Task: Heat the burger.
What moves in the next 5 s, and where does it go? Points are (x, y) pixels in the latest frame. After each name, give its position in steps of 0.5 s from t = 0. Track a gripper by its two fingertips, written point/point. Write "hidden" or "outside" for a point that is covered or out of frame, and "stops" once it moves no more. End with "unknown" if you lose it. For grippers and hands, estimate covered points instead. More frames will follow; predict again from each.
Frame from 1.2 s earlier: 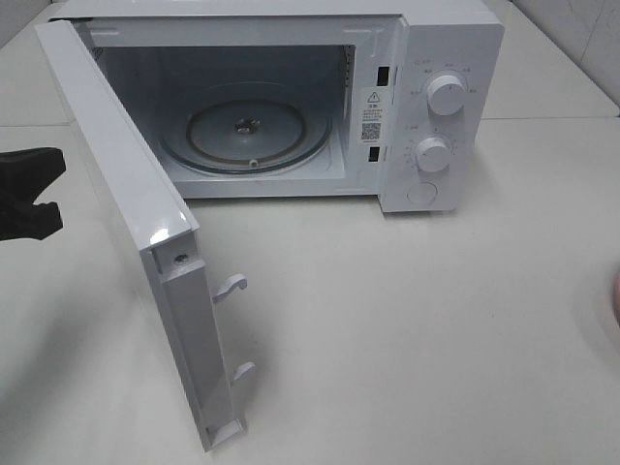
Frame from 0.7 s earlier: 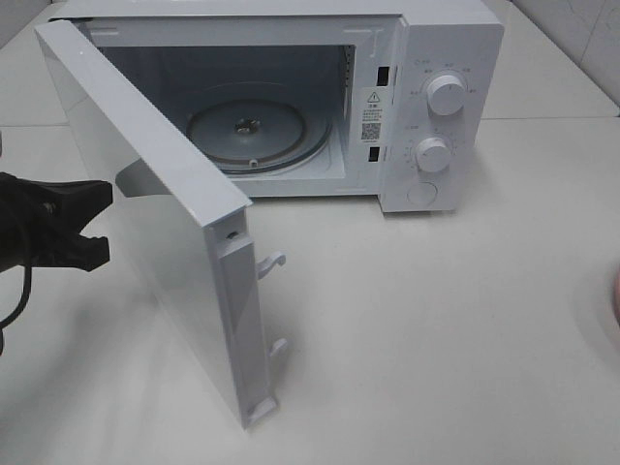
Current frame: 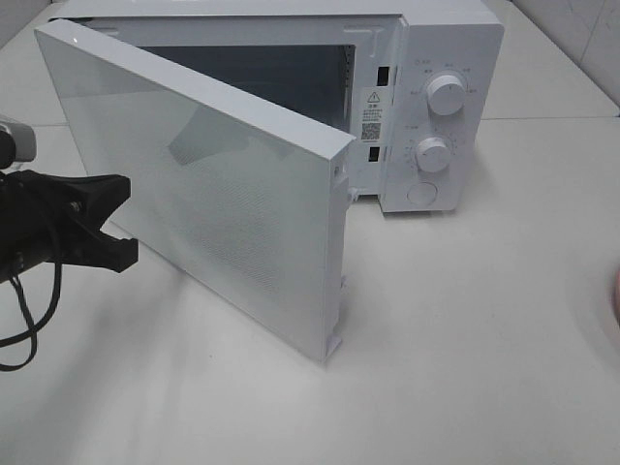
white microwave door: (203, 183) (216, 167) (229, 144) (231, 131) (232, 124) (231, 122) (231, 121) stops
black robot gripper: (137, 252)/(129, 187) (174, 228)/(159, 171) (196, 202)/(173, 153) (210, 174)/(182, 128) (235, 162)/(204, 119) (257, 165)/(224, 123) (272, 166)/(240, 123) (298, 164)/(265, 120) (327, 158)/(293, 113) (356, 152)/(321, 107) (343, 108)/(302, 66)

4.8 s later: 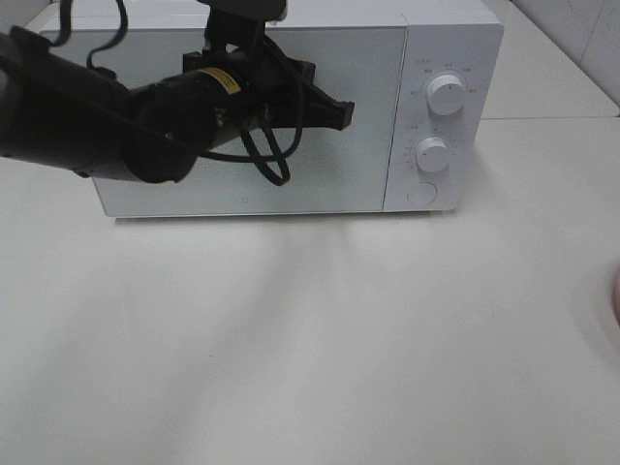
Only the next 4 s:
black robot gripper: (352, 113)/(314, 73) (326, 97)/(279, 53) (262, 163)/(235, 114) outside outside outside outside outside outside

